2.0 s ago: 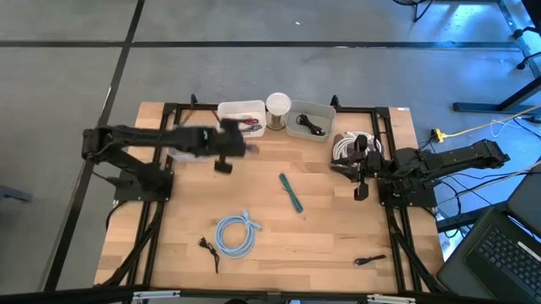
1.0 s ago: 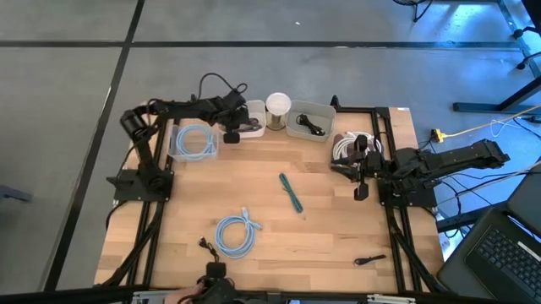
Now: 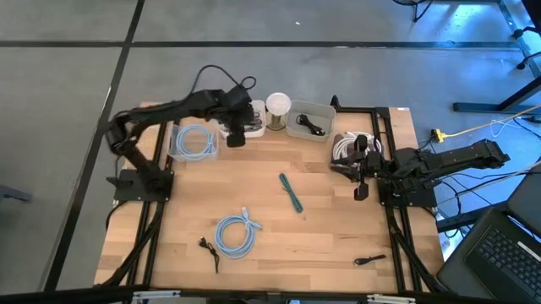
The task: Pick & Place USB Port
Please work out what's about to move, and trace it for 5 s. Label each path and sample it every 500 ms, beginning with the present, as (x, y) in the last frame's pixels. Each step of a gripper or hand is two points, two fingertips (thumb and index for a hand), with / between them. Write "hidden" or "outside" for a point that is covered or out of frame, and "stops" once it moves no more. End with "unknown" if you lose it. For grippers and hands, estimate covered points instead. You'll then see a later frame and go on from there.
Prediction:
light blue coiled cable: (236, 235) (236, 235) (236, 235) (236, 235) (234, 233) (222, 200) (207, 161) (197, 138) (195, 140) stops
robot's left gripper: (245, 123)/(245, 131) (237, 199)/(234, 207) (236, 215)/(235, 224) (238, 209)/(237, 217) (237, 211)/(237, 212) (223, 182)/(223, 183) (194, 132)/(194, 132) (188, 110)/(188, 111) (188, 121)/(188, 121) (188, 127)/(188, 128) (186, 117)/(188, 123)

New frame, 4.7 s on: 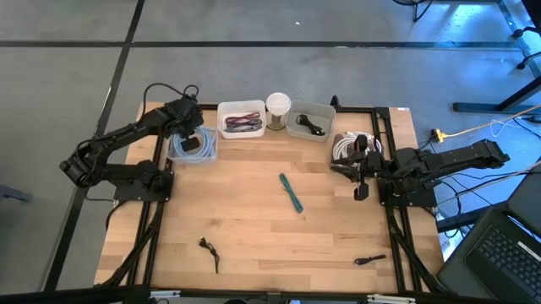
robot's left gripper: (189, 124)/(190, 128) (185, 120)/(188, 126) (202, 115)/(206, 122) (220, 156)/(217, 164) (228, 181)/(226, 189) stops
robot's right gripper: (331, 167)/(331, 163) (331, 167)/(331, 163) (331, 167)/(331, 163) (331, 167)/(331, 163) (330, 184)/(329, 180) (303, 225)/(302, 222) (348, 244)/(348, 241) (365, 256)/(365, 255) (366, 260)/(368, 252) (362, 264)/(363, 257) (343, 243)/(343, 243)

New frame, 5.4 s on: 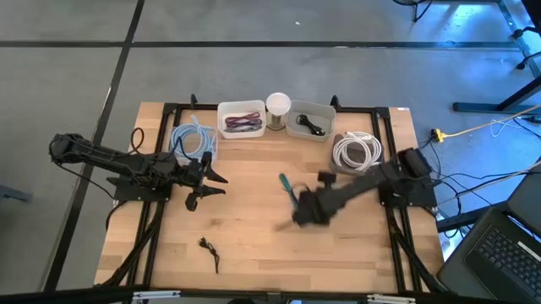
hand on the right: outside outside outside (328, 301)/(334, 296) (334, 296)/(340, 286) (345, 301)/(352, 296) outside outside outside outside outside
robot's right gripper: (322, 193)/(322, 193) (308, 137)/(308, 136) (300, 109)/(300, 109) (301, 112)/(301, 111) (305, 116)/(307, 114) (309, 119)/(314, 112) (300, 161)/(300, 153) (298, 206)/(298, 198) (289, 196)/(294, 189) (291, 193)/(293, 190) (288, 192)/(288, 192)

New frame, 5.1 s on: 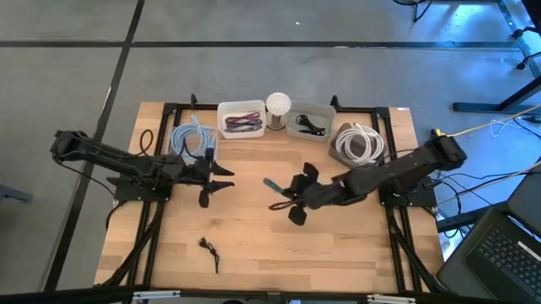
teal bundled cable: (281, 190) (273, 189) (270, 189) (270, 190) (266, 187) (256, 156) (241, 123) hidden hidden (240, 122) (240, 122)
robot's left gripper: (235, 175)/(235, 183) (248, 177)/(246, 186) (270, 183)/(267, 193) (272, 192)/(272, 193) (272, 195)/(271, 196) (263, 151)/(263, 152) (241, 113)/(242, 113) (245, 117)/(245, 117) (245, 117)/(246, 122) (242, 122)/(244, 128) (217, 190)/(215, 197)
robot's right gripper: (283, 192)/(284, 192) (269, 191)/(269, 191) (269, 191)/(269, 190) (270, 191)/(270, 190) (297, 191)/(298, 182) (329, 182)/(335, 176) (324, 187)/(329, 181) stops

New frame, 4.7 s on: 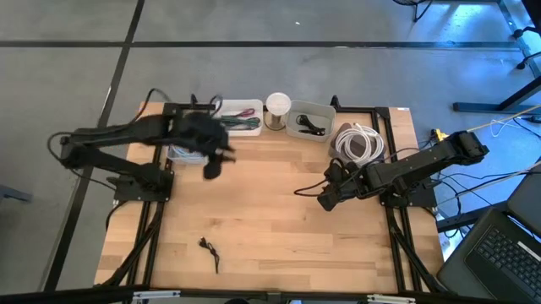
thin black looped cable: (211, 253) (211, 253) (211, 253) (211, 253) (235, 229) (249, 180) (252, 142) (260, 128) (272, 126) (282, 126) (284, 126)
robot's left gripper: (235, 151)/(236, 158) (212, 209)/(209, 216) (212, 237)/(209, 243) (213, 243)/(210, 250) (228, 227)/(227, 228) (244, 175)/(244, 176) (247, 134)/(247, 135) (257, 126)/(257, 127) (274, 124)/(274, 125) (288, 124)/(287, 124) (288, 127)/(288, 129)
robot's right gripper: (323, 188)/(328, 182) (323, 188)/(328, 182) (323, 188)/(328, 183) (322, 188)/(328, 183) (322, 188)/(327, 183) (300, 161)/(306, 155) (291, 123)/(297, 116) (285, 120)/(289, 112) (284, 122)/(287, 114) (283, 124)/(286, 116) (284, 121)/(284, 120)

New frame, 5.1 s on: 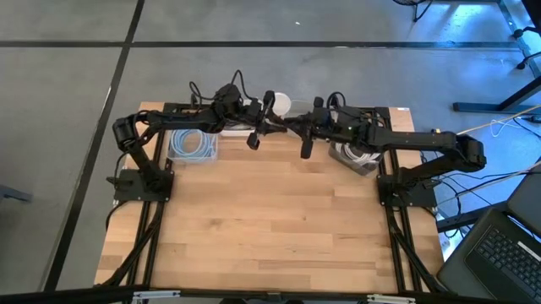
thin black looped cable: (284, 126) (306, 121) hidden hidden hidden (309, 117) stops
robot's left gripper: (289, 127)/(288, 130) (280, 119)/(277, 128) (237, 121)/(236, 131) (216, 124)/(217, 133) (214, 124)/(215, 133) (215, 124)/(215, 133) (215, 124)/(215, 133) (215, 124)/(215, 133) (228, 98)/(231, 106) (242, 97)/(243, 104) (243, 95)/(243, 103)
robot's right gripper: (284, 121)/(284, 120) (301, 109)/(302, 108) (334, 115)/(335, 114) (339, 120)/(339, 119) (320, 110)/(321, 109) (314, 116)/(314, 115) (311, 118)/(316, 112) (315, 108)/(323, 100) (322, 110)/(330, 103) (324, 117)/(332, 110) (324, 117)/(332, 110)

